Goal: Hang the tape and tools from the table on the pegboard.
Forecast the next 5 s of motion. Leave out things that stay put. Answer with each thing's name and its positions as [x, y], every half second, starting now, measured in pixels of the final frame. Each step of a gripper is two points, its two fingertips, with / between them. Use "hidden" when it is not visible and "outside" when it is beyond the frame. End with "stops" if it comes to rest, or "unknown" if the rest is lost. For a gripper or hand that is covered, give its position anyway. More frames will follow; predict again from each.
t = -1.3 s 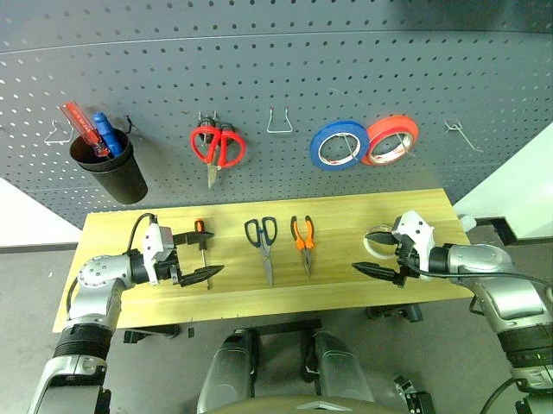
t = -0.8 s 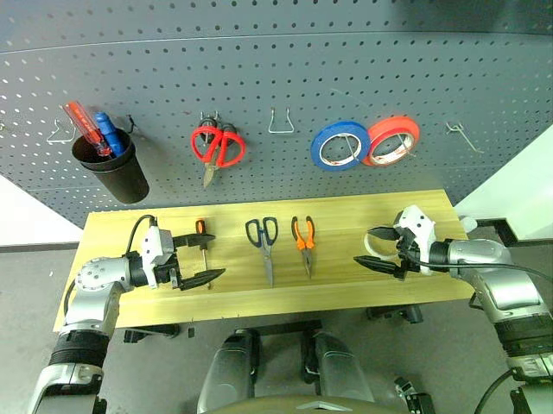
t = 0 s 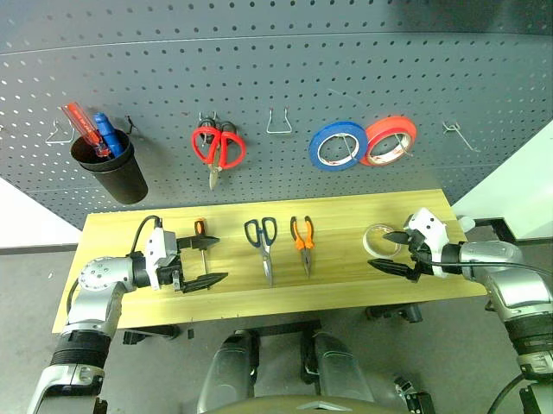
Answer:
white tape roll: [382, 241] [382, 239] [382, 237] [382, 235] [382, 235] [385, 233] [415, 204] [417, 179] [419, 155] [410, 148] [408, 149]
orange-handled pliers: [304, 244] [304, 242] [303, 240] [302, 239] [302, 239] [302, 239] [302, 239] [296, 245] [289, 250] stops
blue-handled scissors: [264, 247] [263, 245] [262, 244] [262, 243] [262, 243] [262, 243] [262, 243] [256, 250] [251, 257] stops
orange and black screwdriver: [203, 249] [202, 248] [201, 247] [200, 246] [200, 246] [200, 246] [200, 246] [196, 256] [191, 266] [189, 271] [192, 270]
left gripper: [220, 240]/[229, 273] [242, 231]/[252, 263] [264, 222]/[275, 252] [286, 216]/[297, 245] [290, 211]/[302, 241] [288, 216]/[297, 250] [275, 211]/[283, 248] [266, 200]/[276, 237] [258, 188]/[269, 227] [254, 179]/[266, 219] [253, 183]/[266, 222]
right gripper: [382, 235]/[367, 261] [378, 233]/[363, 258] [375, 231]/[359, 255] [372, 228]/[356, 251] [369, 228]/[369, 245] [378, 235]/[370, 244] [404, 211]/[395, 216] [405, 187]/[397, 192] [406, 163]/[398, 167] [398, 155]/[389, 159] [395, 156]/[384, 163]

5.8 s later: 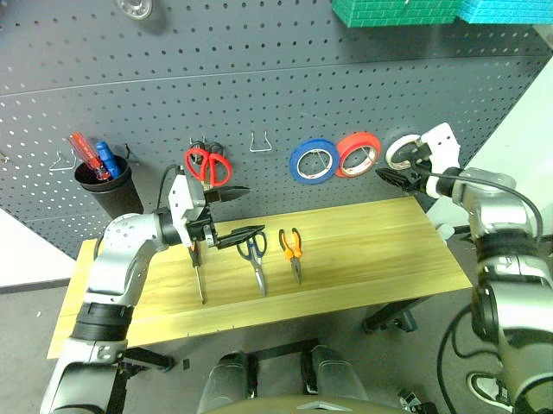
white tape roll: [405, 152] [405, 151] [410, 149] [426, 140] [436, 130] [441, 121] [442, 119] [442, 119] [443, 120] [439, 125] [423, 139]
orange-handled pliers: [293, 254] [291, 253] [292, 252] [296, 246] [296, 240] [295, 236] [294, 233] [293, 233] [294, 233] [302, 229] [296, 186]
blue-handled scissors: [255, 260] [253, 259] [254, 258] [256, 251] [256, 245] [254, 240] [254, 240] [254, 240] [254, 240] [254, 242] [255, 250]
orange and black screwdriver: [197, 268] [195, 268] [196, 267] [195, 259] [194, 252] [190, 248] [190, 248] [190, 248] [190, 248] [191, 249] [194, 256]
left gripper: [251, 189]/[265, 226] [236, 210]/[256, 241] [226, 232]/[251, 254] [209, 242]/[227, 274] [188, 232]/[201, 267] [203, 233]/[214, 267] [201, 235]/[212, 268] [200, 236]/[212, 269] [202, 235]/[213, 269] [204, 229]/[214, 266] [183, 205]/[199, 245]
right gripper: [391, 158]/[375, 171] [380, 186]/[359, 204] [353, 208]/[331, 223] [331, 224]/[309, 238] [310, 226]/[289, 236] [299, 224]/[281, 235] [292, 220]/[276, 230] [294, 226]/[282, 233] [296, 231]/[287, 237] [302, 225]/[292, 232] [298, 185]/[286, 194]

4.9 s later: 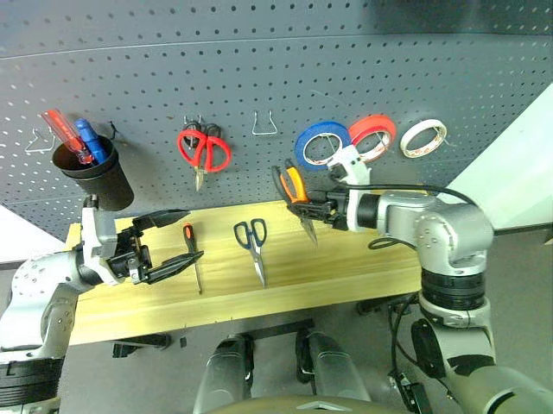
white tape roll: [423, 139] hidden hidden [419, 155] [415, 156] [414, 160] [414, 157] [416, 157] hidden [419, 155] [423, 153]
orange-handled pliers: [297, 199] [289, 131] [271, 89] [257, 80] [258, 83] [272, 103] [269, 131] [268, 131] [268, 131] [269, 129] [270, 126]
left gripper: [190, 211]/[204, 252] [157, 179]/[179, 217] [146, 164]/[170, 201] [151, 170]/[175, 204] [151, 176]/[177, 209] [150, 174]/[176, 208] [151, 173]/[177, 205] [152, 177]/[178, 207] [166, 203]/[194, 223] [193, 226]/[222, 237] [232, 242]/[257, 250]
right gripper: [299, 198]/[288, 207] [292, 133]/[278, 144] [275, 93]/[259, 101] [260, 83]/[243, 88] [261, 87]/[245, 89] [275, 109]/[259, 110] [271, 132]/[251, 137] [279, 98]/[261, 106] [302, 155]/[280, 177] [313, 205]/[302, 233] [337, 207]/[334, 241]

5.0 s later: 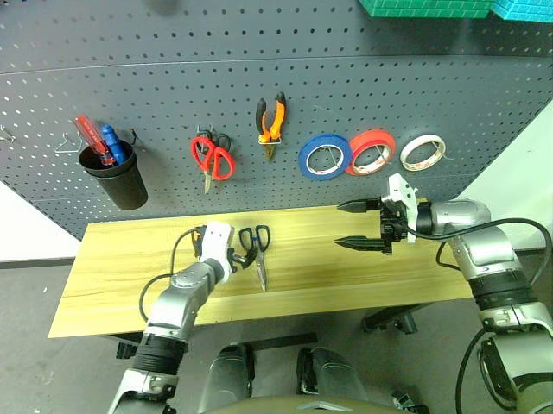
white tape roll: [423, 153] [423, 153] [424, 150] [414, 148] [413, 147] [410, 145] [409, 144] hidden hidden hidden hidden
orange-handled pliers: [270, 126] [270, 126] [270, 123] [261, 124] [260, 124] [256, 124] [256, 123] [260, 124] stops
blue-handled scissors: [257, 254] [257, 254] [257, 252] [254, 253] [256, 253] [250, 248] [242, 236] [223, 211] [205, 185] [204, 172] [208, 166]
left gripper: [232, 242]/[257, 250] [244, 255]/[266, 262] [248, 254]/[270, 258] [249, 254]/[262, 255] [249, 257]/[256, 258] [241, 254]/[246, 256] [232, 243]/[237, 246] [214, 220]/[220, 223] [197, 197]/[203, 200] [197, 185]/[204, 188] [200, 181]/[210, 182]
right gripper: [337, 207]/[334, 241] [337, 204]/[340, 239] [341, 204]/[346, 238] [334, 198]/[340, 232] [333, 195]/[338, 230] [332, 193]/[337, 228] [333, 186]/[335, 222] [337, 173]/[338, 210] [341, 161]/[340, 199] [343, 155]/[342, 193] [345, 153]/[342, 191]

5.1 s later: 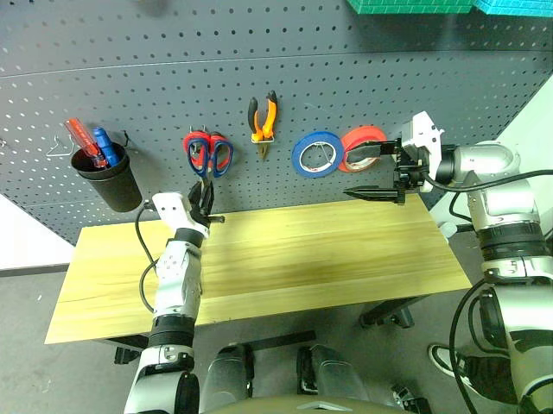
white tape roll: hidden hidden hidden [429, 141] [441, 136] [448, 130] [447, 130] [441, 130] [441, 135] hidden hidden
orange-handled pliers: [263, 125] [263, 125] [265, 121] [271, 115] [277, 104] [277, 97] [277, 96] [272, 99] [274, 110] [277, 121] [281, 126]
blue-handled scissors: [208, 165] [209, 162] [210, 159] [212, 155] [215, 146] [212, 141] [210, 141] [209, 143] [213, 150] [217, 157] [223, 160]
orange and black screwdriver: hidden [197, 257] [197, 254] [199, 249] [200, 242] [198, 240] [198, 244] [195, 245] [188, 222] [166, 155] [117, 73]
left gripper: [200, 180]/[212, 181] [182, 179]/[216, 184] [172, 204]/[205, 208] [166, 225]/[196, 227] [182, 234]/[205, 233] [187, 230]/[205, 228] [190, 236]/[198, 235] [190, 237]/[198, 237] [185, 216]/[195, 217] [162, 150]/[175, 152] [113, 69]/[130, 70]
right gripper: [345, 153]/[342, 191] [346, 156]/[343, 192] [323, 174]/[321, 209] [296, 196]/[296, 228] [286, 205]/[286, 235] [287, 205]/[286, 235] [289, 202]/[287, 232] [291, 190]/[291, 223] [295, 163]/[298, 201] [297, 132]/[300, 173] [298, 115]/[300, 155]

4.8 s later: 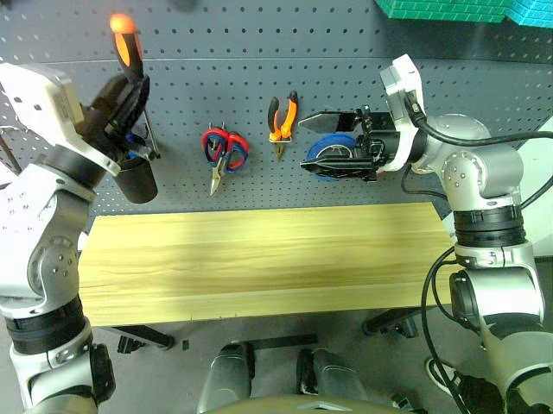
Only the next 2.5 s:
orange and black screwdriver: [135, 79] [91, 65] [69, 75] [88, 108] [107, 141] [116, 154]
left gripper: [130, 73]/[147, 76] [87, 62]/[105, 62] [63, 74]/[80, 72] [74, 94]/[106, 98] [85, 114]/[131, 124] [105, 143]/[154, 154]
right gripper: [298, 123]/[300, 164] [299, 102]/[301, 141] [298, 102]/[300, 142] [302, 114]/[303, 153] [306, 125]/[306, 164] [309, 146]/[309, 182]

